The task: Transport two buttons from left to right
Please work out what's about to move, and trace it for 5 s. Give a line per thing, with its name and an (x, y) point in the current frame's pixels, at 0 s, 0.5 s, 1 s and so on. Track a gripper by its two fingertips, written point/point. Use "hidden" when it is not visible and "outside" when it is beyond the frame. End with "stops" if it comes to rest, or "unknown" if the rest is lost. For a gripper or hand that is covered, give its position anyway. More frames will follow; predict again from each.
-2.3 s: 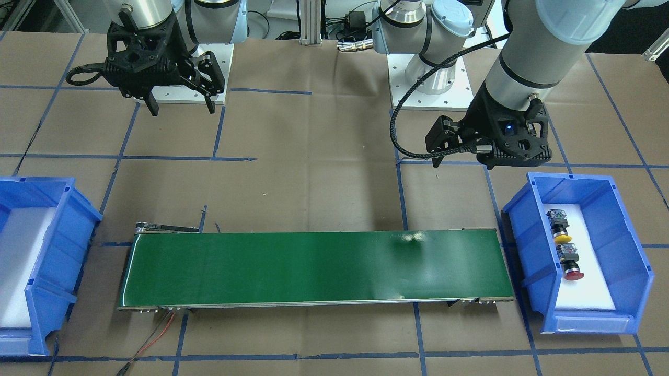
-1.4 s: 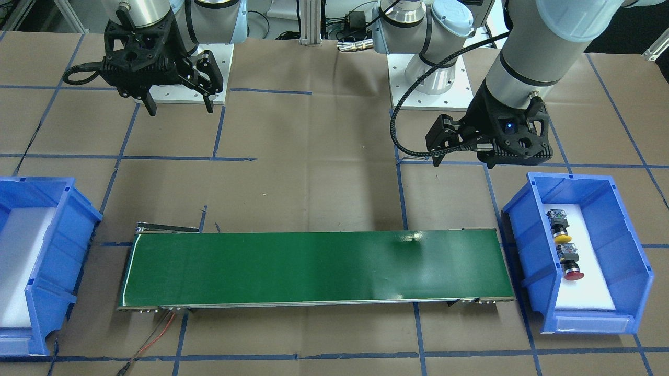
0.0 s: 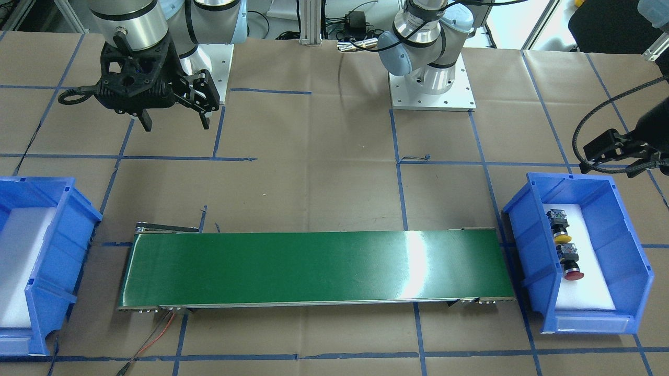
yellow push button: (559, 227) (559, 227) (559, 227) (559, 227) (559, 227) (559, 227) (561, 226) (582, 216) (603, 207) (586, 213) (537, 231)
robot's left gripper: (625, 174)/(582, 170) (623, 190)/(582, 187) (602, 213)/(564, 211) (589, 223)/(553, 222) (574, 229)/(540, 228) (573, 230)/(541, 229) (566, 232)/(551, 231) (579, 227)/(564, 227) (607, 211)/(590, 211) (612, 217)/(594, 217) (543, 230)/(524, 231)

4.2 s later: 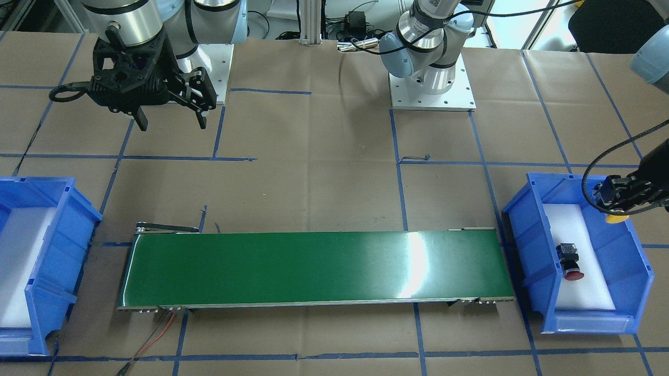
yellow push button: (613, 203) (564, 221) (515, 240) (466, 258) (455, 262) (448, 264) (441, 265) (431, 266) (421, 266) (411, 266) (402, 266)
robot's left gripper: (618, 210)/(600, 209) (587, 225)/(568, 226) (512, 234)/(493, 235) (471, 258)/(454, 259) (467, 266)/(451, 268) (488, 265)/(449, 269) (513, 233)/(466, 236) (562, 226)/(515, 229) (624, 221)/(580, 220) (635, 225)/(594, 223) (627, 244)/(588, 242)

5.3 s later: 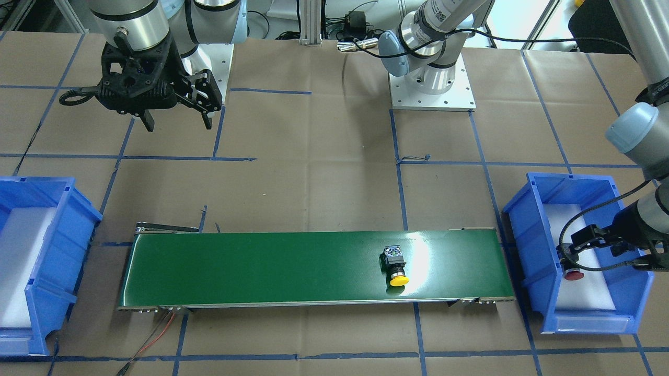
yellow push button: (395, 266) (386, 266) (377, 266) (369, 266) (361, 267) (352, 267) (343, 267) (334, 267) (326, 267) (316, 267) (306, 267)
red push button: (570, 261) (570, 261) (571, 261) (571, 260) (584, 255) (604, 248) (591, 243) (560, 239) (530, 236) (502, 244) (477, 253)
robot's left gripper: (610, 252)/(572, 251) (589, 259)/(554, 257) (594, 263)/(558, 262) (583, 266)/(560, 265) (579, 266)/(563, 265) (601, 262)/(585, 261) (633, 235)/(616, 234) (613, 235)/(594, 234) (546, 242)/(526, 241) (498, 247)/(480, 245) (484, 256)/(467, 254)

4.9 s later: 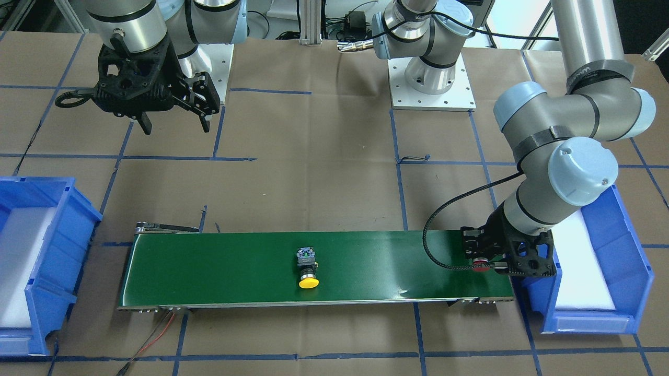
yellow push button: (307, 267) (297, 268) (286, 268) (275, 268) (265, 268) (254, 268) (243, 269) (233, 270) (224, 271) (215, 272) hidden
red push button: (478, 253) (473, 254) (468, 256) (461, 257) (451, 257) (441, 258) (431, 258) (421, 258) (412, 258) (402, 259) (392, 259)
robot's left gripper: (485, 255)/(468, 254) (481, 256)/(464, 255) (490, 260)/(466, 259) (528, 262)/(484, 262) (541, 228)/(492, 228) (498, 186)/(446, 185) (482, 174)/(432, 172) stops
robot's right gripper: (206, 130)/(154, 132) (205, 130)/(152, 132) (206, 135)/(153, 137) (211, 178)/(160, 181) (219, 229)/(170, 232) (230, 251)/(183, 255) (233, 254)/(188, 258) (234, 256)/(190, 260) (236, 259)/(194, 262) (231, 264)/(204, 265) (211, 269)/(191, 270)

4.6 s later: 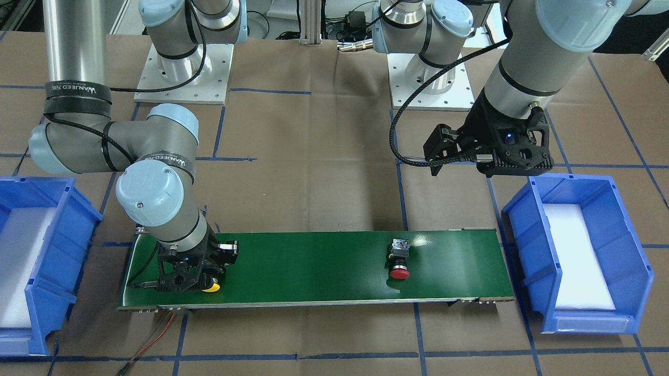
yellow push button: (212, 273) hidden hidden hidden hidden (16, 242) (24, 243) (32, 244) stops
red push button: (399, 259) (389, 259) (378, 259) (367, 259) (356, 260) (345, 260) (334, 260) (323, 260) (312, 261) (301, 261) (291, 261)
robot's right gripper: (226, 265)/(205, 266) (197, 269)/(177, 269) (65, 255)/(41, 255) outside (18, 243)/outside (50, 235)/(32, 236) (53, 237)/(27, 238) (51, 237)/(8, 238) (15, 238)/outside (22, 206)/outside (100, 175)/(51, 164)

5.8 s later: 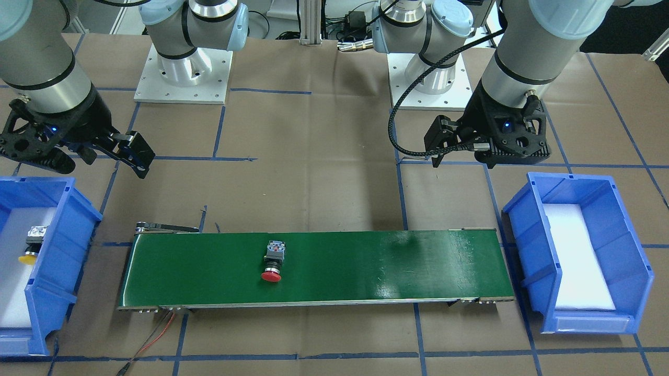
red push button: (274, 261) (262, 261) (251, 261) (239, 261) (229, 262) (218, 262) (209, 263) (197, 265) (185, 267) hidden hidden
robot's right gripper: (145, 174)/(97, 162) (155, 179)/(109, 167) (189, 199)/(144, 192) (202, 226)/(158, 222) (204, 233)/(160, 229) (213, 239)/(170, 236) (225, 252)/(184, 249) (227, 257)/(189, 255) (213, 256)/(195, 255) (156, 251)/(134, 250) (20, 228)/outside

